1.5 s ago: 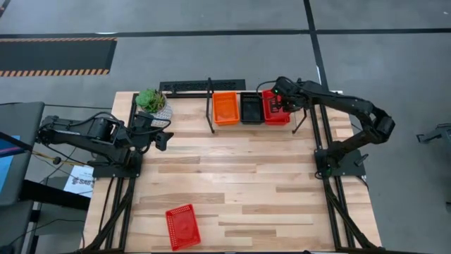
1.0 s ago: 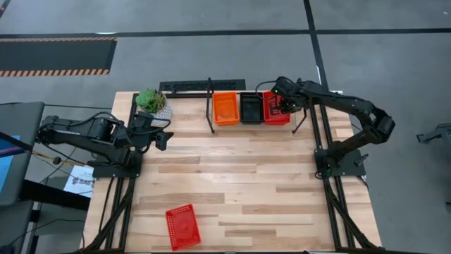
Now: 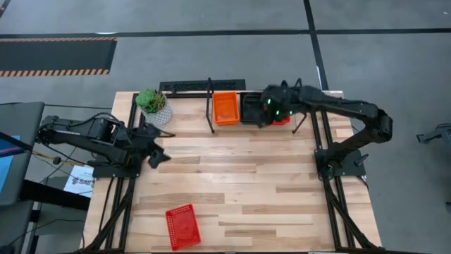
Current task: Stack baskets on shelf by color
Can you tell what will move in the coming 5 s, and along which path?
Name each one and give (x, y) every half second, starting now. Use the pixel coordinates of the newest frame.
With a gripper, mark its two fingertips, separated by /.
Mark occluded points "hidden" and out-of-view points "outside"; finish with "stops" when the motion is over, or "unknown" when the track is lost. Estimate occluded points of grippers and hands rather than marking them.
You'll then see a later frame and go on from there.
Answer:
red plastic basket: (183, 226) (183, 226) (183, 226) (186, 226) (192, 226) (206, 225) (216, 225) (217, 224) (219, 223) (261, 191) (293, 167)
robot's left gripper: (164, 150)/(170, 157) (156, 172)/(161, 179) (150, 205)/(158, 213) (157, 233)/(166, 241) (181, 226)/(189, 234) (218, 196)/(225, 203) (199, 189)/(205, 196) (167, 227)/(171, 238) (187, 235)/(193, 245) (235, 187)/(241, 191) (236, 191)/(240, 195)
robot's right gripper: (262, 120)/(269, 117) (253, 156)/(259, 152) (252, 181)/(257, 176) (247, 198)/(251, 192) (243, 199)/(247, 193) (243, 197)/(247, 192) (246, 202)/(250, 197) (247, 203)/(250, 198) (245, 201)/(249, 195) (250, 195)/(253, 190) (288, 158)/(292, 152)

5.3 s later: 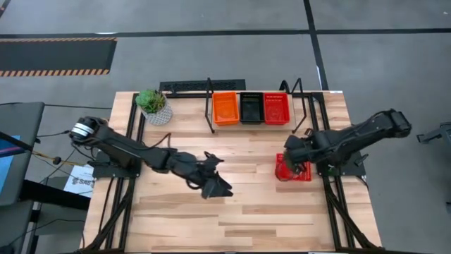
red plastic basket: (293, 167) (293, 167) (298, 173) (300, 176) (300, 177) (301, 178) (285, 158) (268, 130) (272, 114) (275, 101) (276, 104)
robot's left gripper: (232, 188)/(233, 194) (222, 186)/(224, 193) (217, 191)/(220, 198) (217, 191)/(220, 198) (215, 191)/(218, 199) (214, 190)/(218, 198) (212, 189)/(216, 197) (213, 184)/(218, 192) (210, 168)/(214, 175) (206, 158)/(211, 166) (205, 158)/(210, 166)
robot's right gripper: (294, 153)/(298, 147) (290, 154)/(292, 145) (290, 158)/(291, 150) (293, 163)/(293, 155) (297, 170)/(296, 162) (297, 168)/(297, 165) (284, 161)/(284, 161) (277, 109)/(277, 109) (284, 98)/(284, 98) stops

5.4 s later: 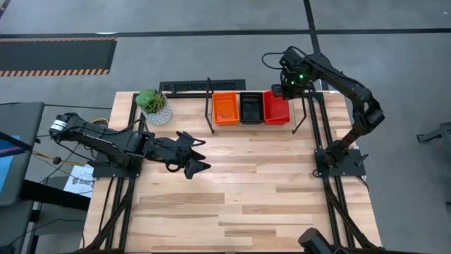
robot's left gripper: (205, 158)/(210, 166) (205, 157)/(210, 165) (203, 157)/(209, 165) (203, 156)/(209, 163) (203, 155)/(208, 163) (180, 124)/(180, 133) (178, 126)/(178, 136) (177, 143)/(174, 152) (172, 143)/(170, 151) (176, 157)/(172, 167) (176, 159)/(171, 169)
robot's right gripper: (282, 100)/(287, 100) (279, 98)/(285, 98) (277, 100)/(282, 99) (282, 99)/(287, 98) (281, 96)/(286, 95) (286, 89)/(288, 85) (280, 116)/(280, 112) (278, 139)/(277, 135) (287, 144)/(285, 140) (285, 156)/(283, 151) (281, 159)/(280, 155)

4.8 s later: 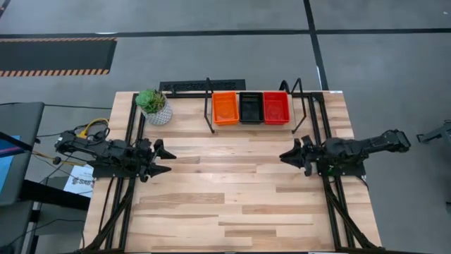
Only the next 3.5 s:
robot's right gripper: (281, 160)/(280, 156) (287, 165)/(284, 159) (285, 169)/(283, 164) stops

